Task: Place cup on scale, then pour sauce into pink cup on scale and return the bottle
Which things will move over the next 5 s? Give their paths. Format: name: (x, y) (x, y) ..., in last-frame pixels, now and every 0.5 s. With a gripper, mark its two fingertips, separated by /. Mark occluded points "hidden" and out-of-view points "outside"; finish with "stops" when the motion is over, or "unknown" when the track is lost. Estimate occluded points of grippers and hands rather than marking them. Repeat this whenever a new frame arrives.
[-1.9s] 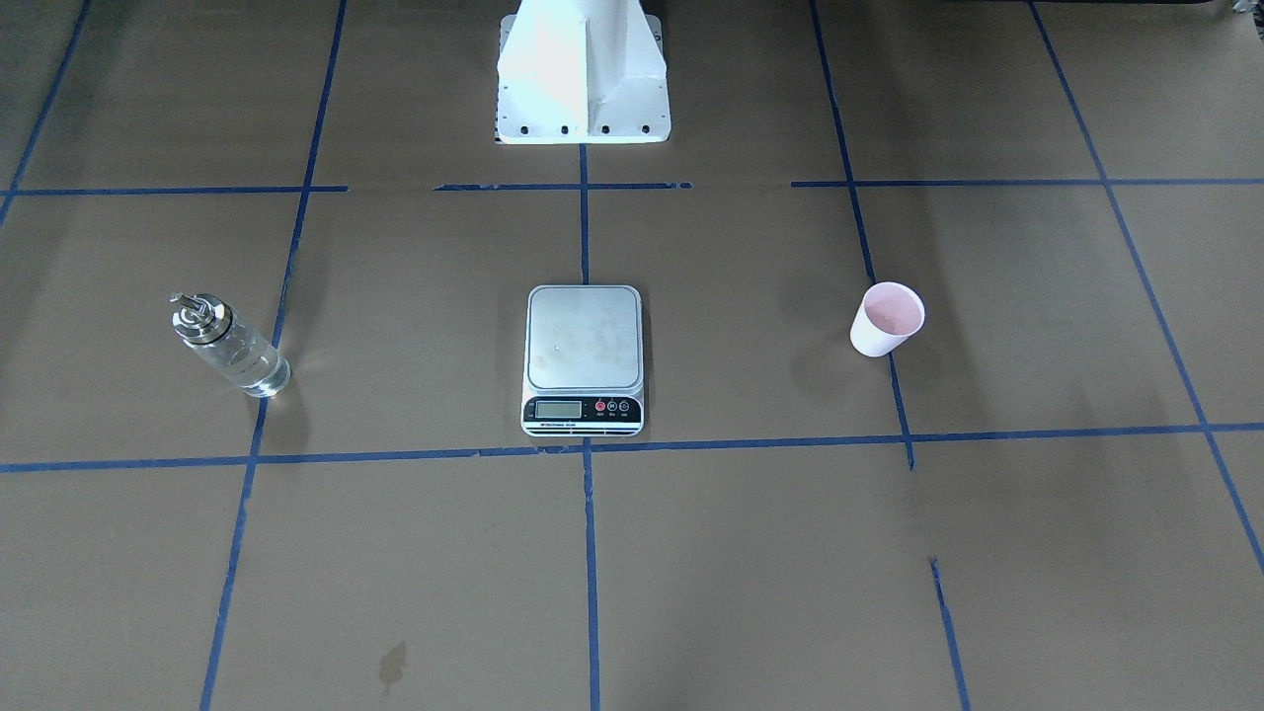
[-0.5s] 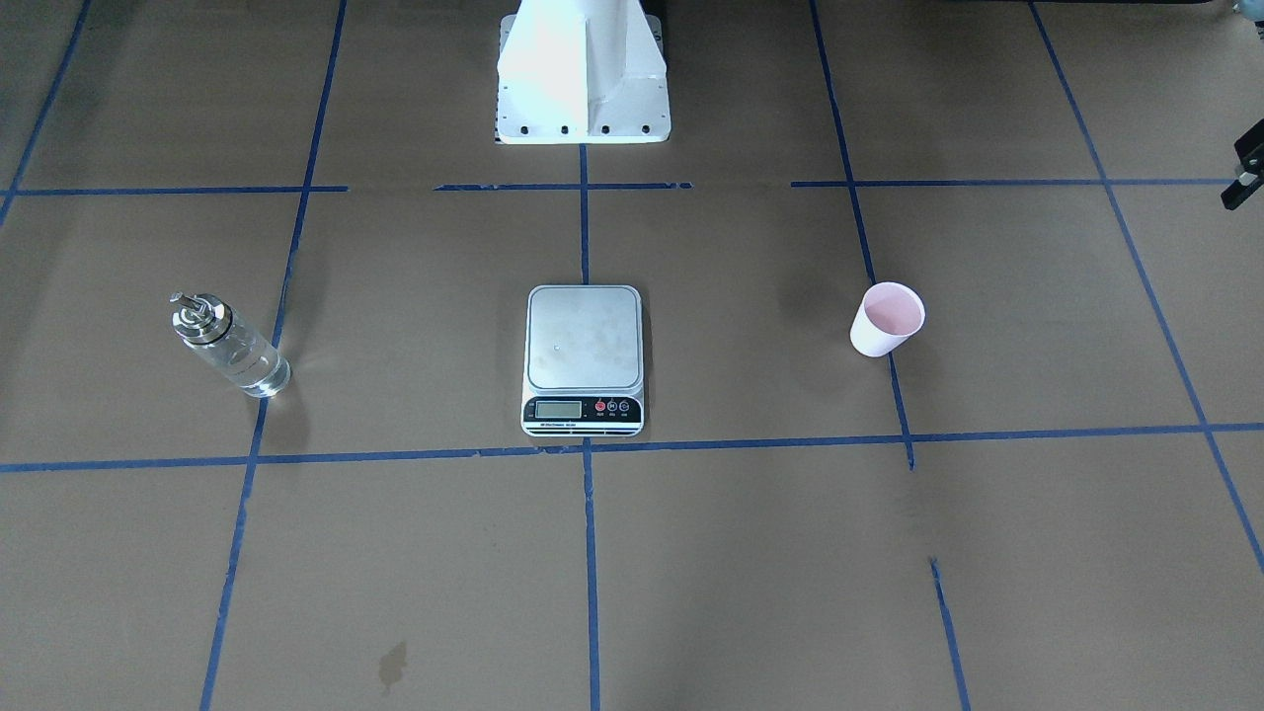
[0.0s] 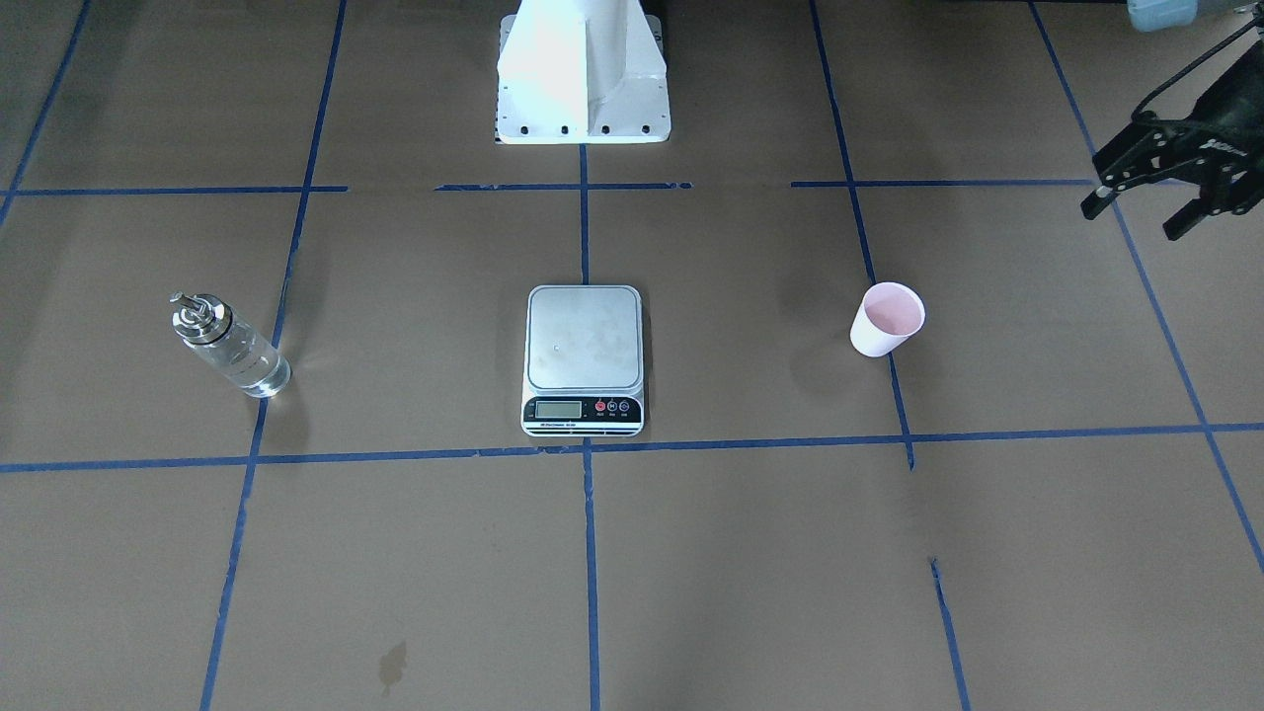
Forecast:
pink cup: (885, 320) (885, 320) (885, 320) (885, 320) (885, 320) (885, 320) (885, 320) (885, 320) (857, 302) (811, 273) (717, 270)
robot's left gripper: (1165, 235)/(1088, 215) (1032, 242)/(966, 241) (979, 268)/(917, 277) (976, 288)/(915, 297) (962, 301)/(900, 310) (952, 302)/(891, 310) (942, 300)/(884, 308) (921, 307)/(897, 310) (904, 300)/(902, 301) (856, 265)/(854, 265) (751, 247)/(749, 247)

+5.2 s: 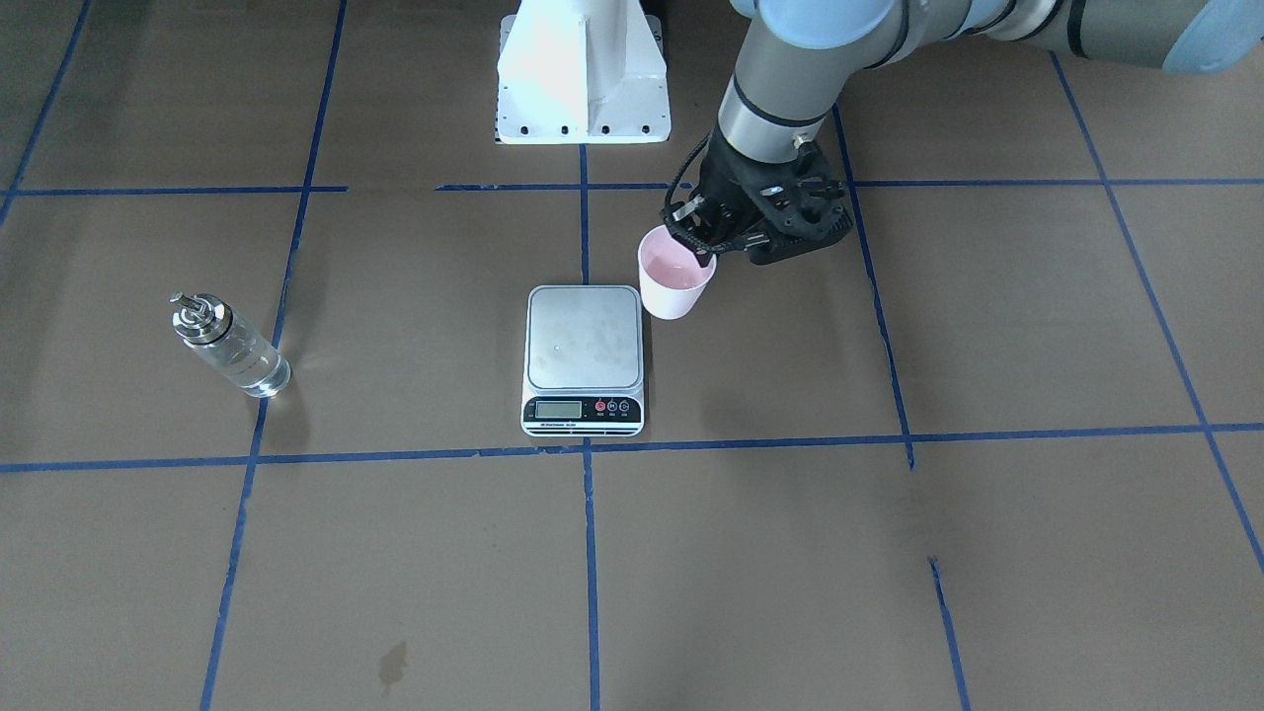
pink cup: (673, 273) (630, 288) (587, 303) (580, 309) stops
robot's left gripper: (705, 258)/(702, 259) (616, 293)/(614, 294) (603, 289)/(601, 290) (607, 293)/(605, 294) (617, 294)/(601, 300) (644, 276)/(582, 295) (717, 233)/(641, 245) (798, 231)/(722, 237) (828, 227)/(749, 231) (849, 225)/(769, 227) (865, 231)/(785, 232)
robot's right gripper: outside outside outside outside outside outside outside outside (97, 160)/(22, 164) (195, 192)/(122, 192) (258, 227)/(188, 232)

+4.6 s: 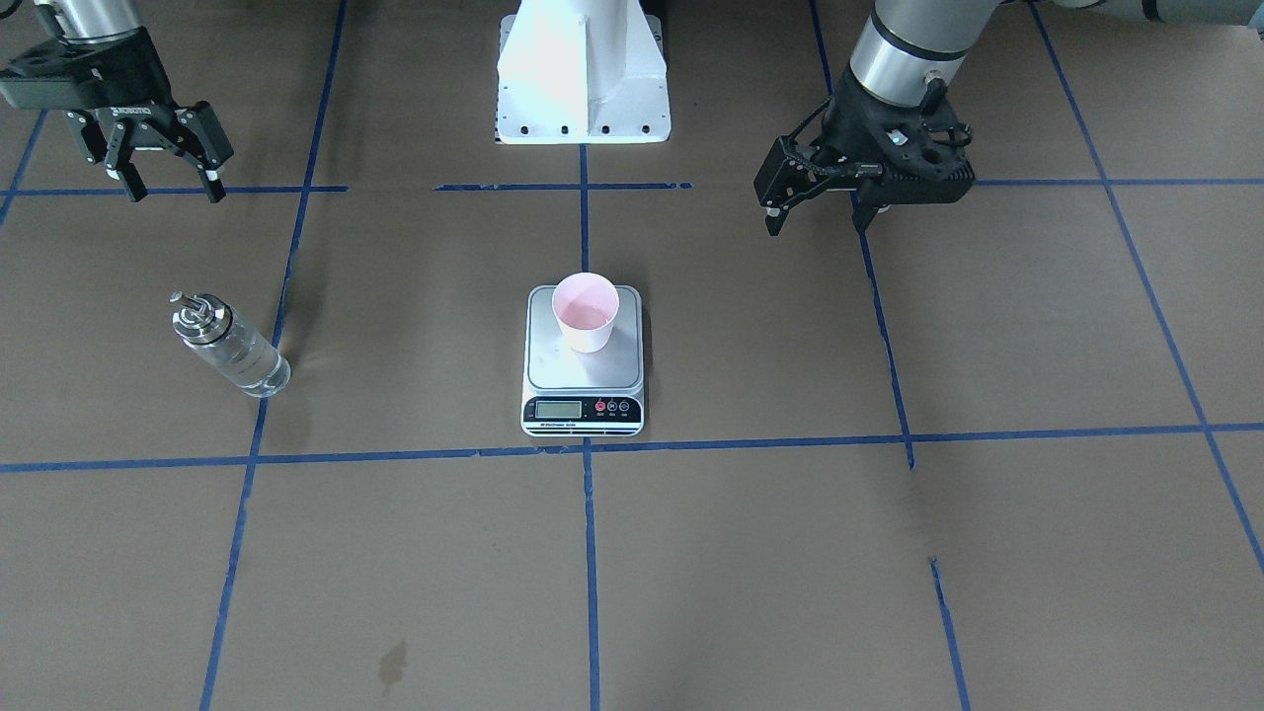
robot's right gripper: (217, 202)/(144, 201) (263, 237)/(193, 244) (279, 270)/(205, 277) (286, 292)/(211, 296) (268, 305)/(191, 308) (284, 329)/(207, 332) (279, 343)/(201, 349) (279, 347)/(201, 353) (282, 355)/(204, 361) stops

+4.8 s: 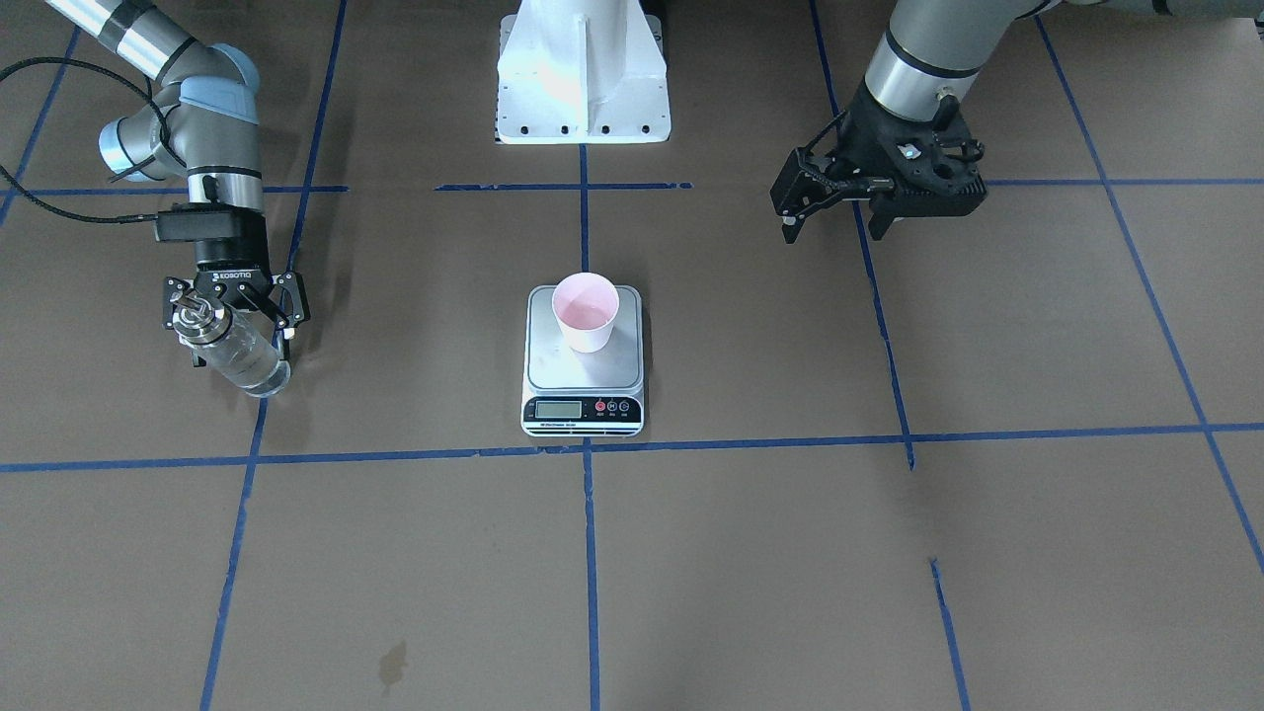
clear glass bottle with metal spout: (233, 348) (230, 347) (227, 346) (233, 336) (247, 318) (276, 319) (314, 320) (349, 318) (371, 306) (395, 303) (421, 310)
robot's left gripper: (869, 234)/(790, 236) (868, 233)/(789, 234) (871, 233)/(791, 235) (877, 235)/(797, 236) (885, 237)/(804, 238) (922, 247)/(838, 246) (1077, 274)/(979, 266) (1256, 301)/(1144, 286) outside outside outside
robot's right gripper: (282, 363)/(204, 369) (280, 365)/(205, 370) (270, 371)/(214, 377) (276, 363)/(218, 372) (292, 345)/(229, 355) (321, 349)/(255, 357) (337, 359)/(269, 361) (373, 354)/(307, 352) (384, 342)/(323, 336) (409, 328)/(358, 315) (430, 338)/(388, 322)

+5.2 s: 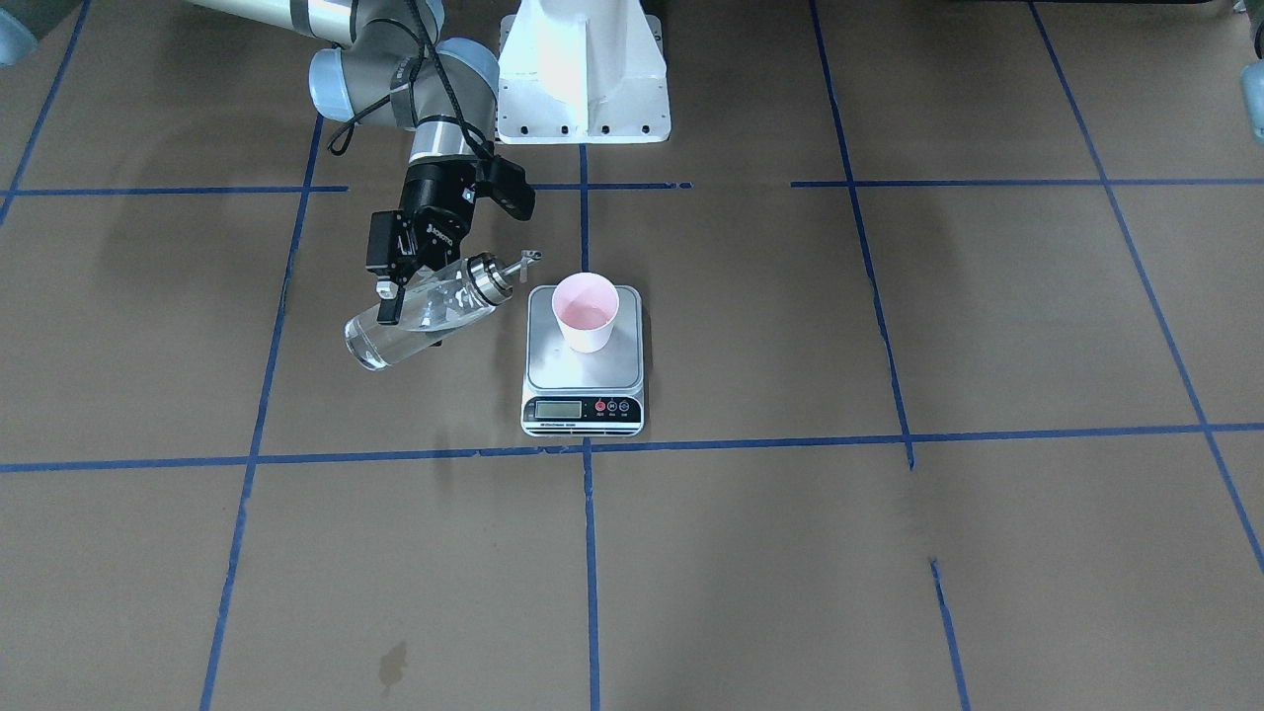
robot's right gripper: (428, 346)/(389, 328) (413, 351)/(387, 327) (401, 349)/(390, 321) (410, 344)/(405, 313) (414, 342)/(409, 310) (412, 339)/(408, 307) (413, 337)/(408, 305) (416, 333)/(408, 301) (422, 334)/(408, 303) (434, 336)/(411, 308) (445, 337)/(409, 314)

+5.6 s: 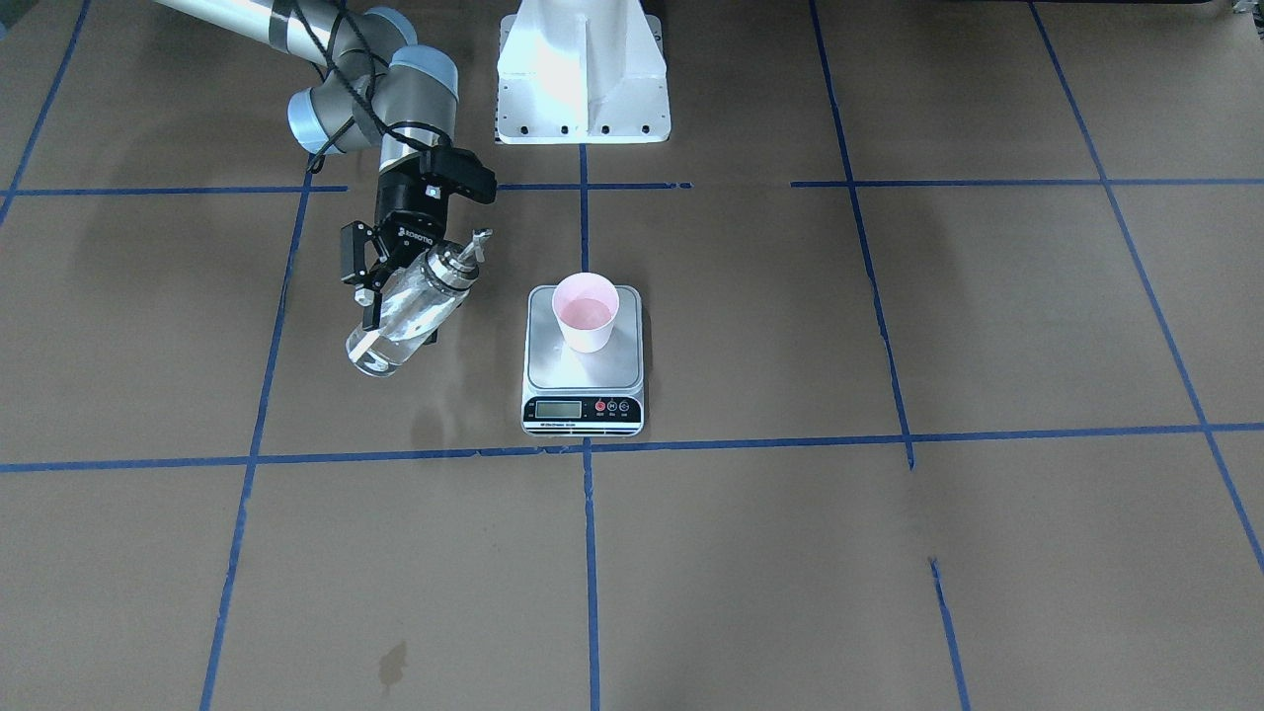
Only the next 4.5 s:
clear glass bottle with metal spout: (413, 308) (358, 309) (303, 310) (257, 313) (237, 323) (222, 332) (221, 337) (228, 340) stops
robot's right gripper: (424, 345)/(373, 333) (345, 352)/(284, 349) (320, 342)/(258, 343) (294, 341)/(234, 343) (279, 349)/(221, 351) (262, 358)/(205, 359) (263, 363)/(207, 364) (270, 363)/(214, 364) stops

